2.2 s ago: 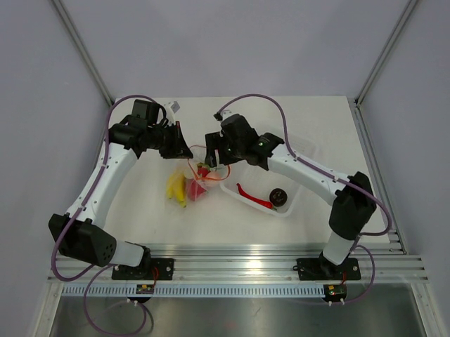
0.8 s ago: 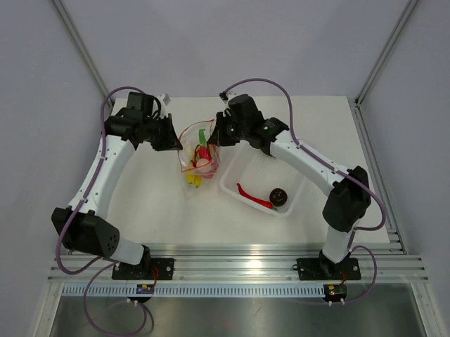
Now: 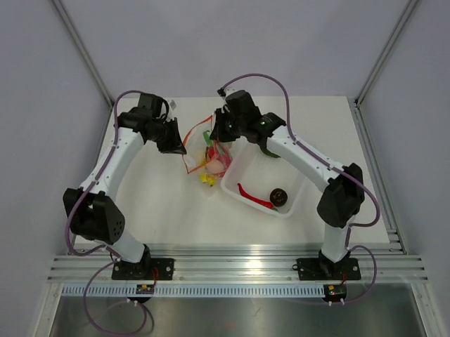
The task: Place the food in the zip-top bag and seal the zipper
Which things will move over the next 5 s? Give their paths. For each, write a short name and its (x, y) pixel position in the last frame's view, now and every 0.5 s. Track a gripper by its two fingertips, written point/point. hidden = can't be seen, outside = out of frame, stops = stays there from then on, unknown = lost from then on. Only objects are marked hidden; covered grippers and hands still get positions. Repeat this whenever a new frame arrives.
clear zip-top bag with orange zipper: (208, 154) (201, 158) (201, 163) stops
dark round fruit: (278, 197) (281, 198) (282, 198) (282, 198) (282, 198) (282, 199) (267, 170) (249, 161) (231, 162) (217, 162) (217, 162)
yellow banana bunch: (207, 175) (192, 175) (188, 176) stops
red dragon fruit with green leaves: (213, 150) (204, 154) (206, 159) (208, 161) stops
pale pink peach: (215, 166) (208, 169) (211, 171) (212, 172) (213, 173) (213, 173) (213, 174) stops
pink watermelon slice: (222, 167) (211, 175) (208, 180) (206, 182) stops
robot's left gripper: (186, 151)/(186, 151) (182, 142)/(182, 142) (186, 156)/(186, 156) (189, 154)/(189, 154) (190, 156)/(190, 156) (190, 157)/(190, 157) stops
robot's right gripper: (211, 137)/(211, 137) (212, 135)/(212, 135) (211, 150)/(219, 149) (236, 138)/(257, 135) (267, 183)/(287, 180) (272, 197)/(289, 194) (263, 170)/(279, 168) (208, 152)/(223, 148) (209, 149)/(226, 145) (257, 140)/(279, 135) (264, 151)/(281, 143)

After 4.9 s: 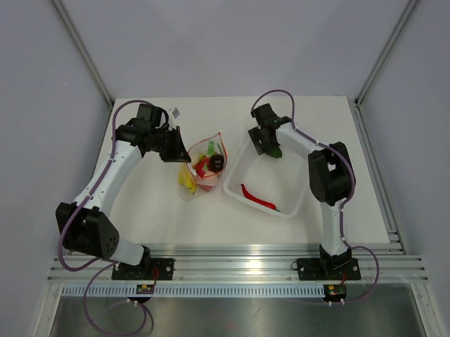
green avocado: (272, 149) (272, 156) (251, 140) (222, 155) (198, 168) stops
red chili pepper: (259, 199) (259, 199) (259, 199) (259, 199) (259, 199) (259, 199) (263, 193) (269, 176) (242, 144) (221, 142) (210, 156)
robot's right gripper: (264, 151)/(281, 143) (266, 156)/(279, 151) (245, 138)/(260, 136) (196, 154)/(215, 150) (224, 155)/(234, 152) (256, 189)/(271, 184) (259, 202)/(272, 198) (270, 182)/(274, 181) (237, 149)/(242, 149) (210, 153)/(215, 154) (197, 163)/(209, 167)

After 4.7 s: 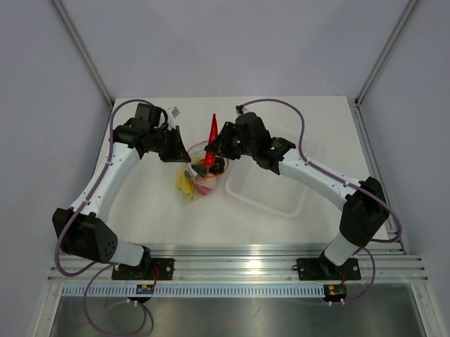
clear zip-top bag with orange zipper: (201, 171) (201, 171) (201, 171) (201, 169) (203, 158) (201, 167) (206, 167) (203, 164) stops
dark round fruit: (217, 165) (217, 166) (218, 166) (217, 163) (209, 147) (207, 155) (202, 157) (200, 153) (203, 154) stops
green avocado: (198, 170) (198, 171) (198, 171) (198, 169) (196, 161) (194, 169) (199, 175) (195, 170) stops
red chili pepper: (212, 143) (210, 162) (214, 157) (213, 156) (203, 147) (211, 154) (212, 160) (210, 158) (213, 162) stops
yellow banana bunch: (184, 182) (184, 182) (184, 182) (186, 181) (194, 179) (190, 184) (197, 188) (191, 183) (187, 180) (184, 178) (183, 177)
pale pink peach: (210, 180) (210, 180) (210, 180) (210, 179) (212, 170) (214, 175) (218, 177) (215, 176) (213, 178) stops
pink watermelon slice: (202, 188) (202, 188) (202, 188) (203, 187) (210, 179) (207, 186) (213, 188) (209, 185) (204, 186) (200, 186) (200, 186)
robot's left gripper: (190, 160)/(190, 160) (191, 160)/(191, 160) (191, 160)/(191, 160) (191, 160)/(191, 160) (194, 150)/(194, 150) (183, 150)/(183, 150) (195, 157)/(195, 157) (193, 152)/(193, 152) stops
robot's right gripper: (207, 150)/(212, 151) (199, 165)/(216, 169) (224, 154)/(235, 155) (227, 167)/(227, 167) (211, 148)/(211, 148) (220, 155)/(220, 155) (217, 156)/(217, 156) (217, 154)/(217, 154) (211, 156)/(220, 155) (218, 146)/(231, 146) (226, 149)/(226, 149)

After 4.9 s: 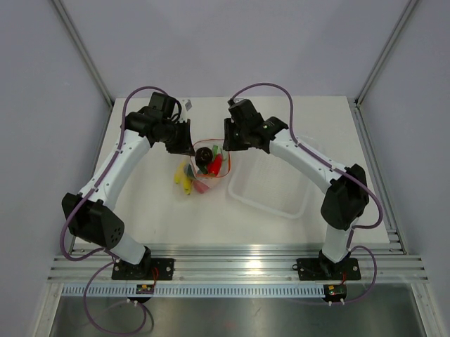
clear zip-top bag with orange zipper: (202, 168) (198, 161) (196, 163) (196, 164) (197, 165) (196, 166) (195, 167) (195, 168) (194, 168) (193, 169) (191, 170)
dark round fruit: (204, 156) (200, 152) (197, 153) hidden hidden hidden hidden hidden hidden (191, 159) (191, 160)
green avocado: (195, 169) (190, 163) (185, 162) (182, 163) (181, 164) hidden hidden hidden hidden (179, 168) (178, 168)
red chili pepper: (215, 164) (208, 165) (201, 164) (197, 164) (195, 165) (190, 165) (187, 165) (187, 166) (188, 167) (190, 169) (191, 172)
pale pink peach: (212, 179) (203, 178) (200, 177) (197, 177) (195, 178) (191, 178) (187, 179) (187, 180) (188, 180) (191, 182) (192, 183)
robot's left gripper: (194, 153)/(194, 153) (189, 141)/(191, 141) (177, 133)/(195, 136) (198, 158)/(215, 164) (210, 158)/(210, 158) (204, 160)/(204, 160) (201, 162)/(201, 162) (201, 163)/(201, 163) (202, 163)/(202, 163) (199, 161)/(204, 164) (196, 135)/(210, 148)
robot's right gripper: (225, 148)/(230, 147) (218, 154)/(218, 154) (213, 148)/(213, 148) (211, 149)/(211, 149) (211, 150)/(211, 150) (219, 138)/(233, 139) (227, 168)/(235, 157) (216, 161)/(220, 147) (212, 152)/(213, 148) (212, 150)/(212, 150) (212, 154)/(212, 154)

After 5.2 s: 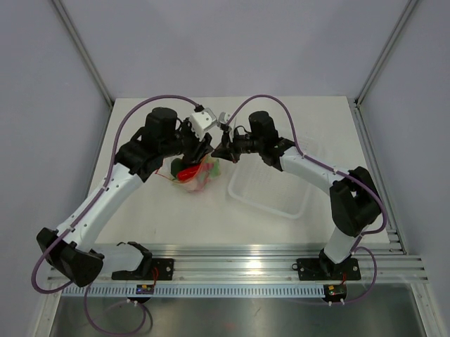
clear zip-top bag with orange zipper: (191, 170) (192, 170) (193, 170) (193, 170) (199, 162) (212, 153) (211, 156) (207, 160) stops
dark round fruit: (191, 161) (191, 161) (192, 161) (192, 160) (199, 154) (208, 146) (206, 149) (203, 154) stops
green avocado: (178, 168) (179, 168) (179, 167) (179, 167) (186, 162) (199, 157) (198, 157) (195, 159) stops
red chili pepper: (190, 172) (191, 172) (191, 173) (191, 172) (198, 164) (211, 155) (209, 157) (205, 161) stops
yellow banana bunch: (181, 178) hidden hidden hidden (191, 175) hidden hidden hidden hidden hidden hidden
red dragon fruit with green leaves: (210, 168) (211, 170) (212, 171) (212, 170) (218, 162) (228, 154) (226, 157) (223, 163) stops
pale pink peach: (191, 183) (191, 183) (192, 183) (192, 182) (200, 177) (215, 168) (211, 170) (206, 173) stops
pink watermelon slice: (199, 184) (200, 184) (200, 185) (200, 184) (209, 180) (223, 170) (221, 172) (216, 176) stops
robot's left gripper: (207, 140)/(213, 148) (213, 150)/(215, 155) (216, 157)/(217, 161) (216, 158)/(216, 158) (203, 157)/(203, 157) (196, 154)/(196, 154) (199, 129)/(203, 135) (218, 129)/(223, 140) (226, 134)/(229, 144) (226, 141)/(227, 143) (226, 141)/(227, 142)
robot's right gripper: (211, 155)/(211, 155) (213, 156)/(213, 156) (214, 158)/(214, 158) (213, 157)/(213, 157) (219, 145)/(219, 145) (229, 130)/(229, 130) (226, 136)/(226, 136) (224, 144)/(224, 144) stops

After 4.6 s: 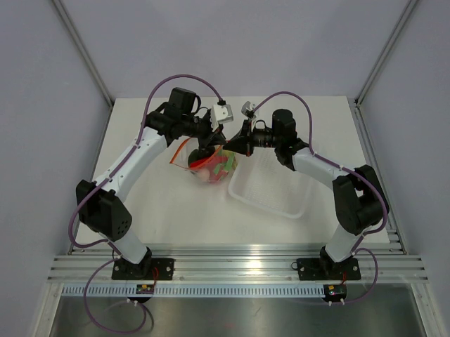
clear zip-top bag with orange zipper: (206, 161) (206, 161) (206, 161) (206, 161) (207, 160) (208, 158) (210, 156) (209, 152) (206, 148) (199, 139) (188, 144)
dark round fruit: (202, 154) (202, 154) (202, 154) (202, 155) (202, 155) (204, 150) (205, 146) (206, 140) (205, 136) (198, 127) (189, 133)
green avocado: (194, 159) (194, 159) (194, 159) (194, 159) (195, 159) (194, 162) (193, 161) (191, 154) (190, 148) (183, 140) (173, 148)
red chili pepper: (203, 161) (203, 161) (203, 161) (204, 161) (205, 161) (208, 157) (208, 154) (207, 149) (205, 145) (198, 137) (190, 146)
red dragon fruit with green leaves: (222, 164) (222, 164) (221, 164) (222, 163) (223, 162) (221, 160) (220, 160) (219, 158) (216, 155) (209, 145) (199, 144)
pale pink peach: (203, 174) (203, 174) (202, 174) (203, 174) (206, 173) (206, 171) (203, 167) (200, 162) (198, 158) (191, 149) (184, 140)
pink watermelon slice: (214, 176) (213, 176) (213, 176) (214, 176) (216, 175) (215, 173) (212, 172) (209, 169) (207, 165) (198, 156) (191, 145)
robot's left gripper: (227, 142)/(227, 142) (226, 141)/(227, 143) (227, 141)/(228, 144) (227, 141)/(227, 141) (223, 143)/(223, 143) (212, 146)/(212, 146) (194, 147)/(194, 147) (179, 149)/(179, 149) (165, 150)/(165, 150) (162, 131)/(162, 131) (156, 141)/(178, 149)
robot's right gripper: (223, 147)/(223, 147) (223, 147)/(223, 147) (223, 147)/(223, 147) (223, 145)/(223, 145) (225, 141)/(225, 141) (229, 134)/(229, 134) (229, 129)/(229, 129) (230, 128)/(230, 128) (231, 125)/(231, 125) (225, 102)/(225, 102) (224, 128)/(233, 123)

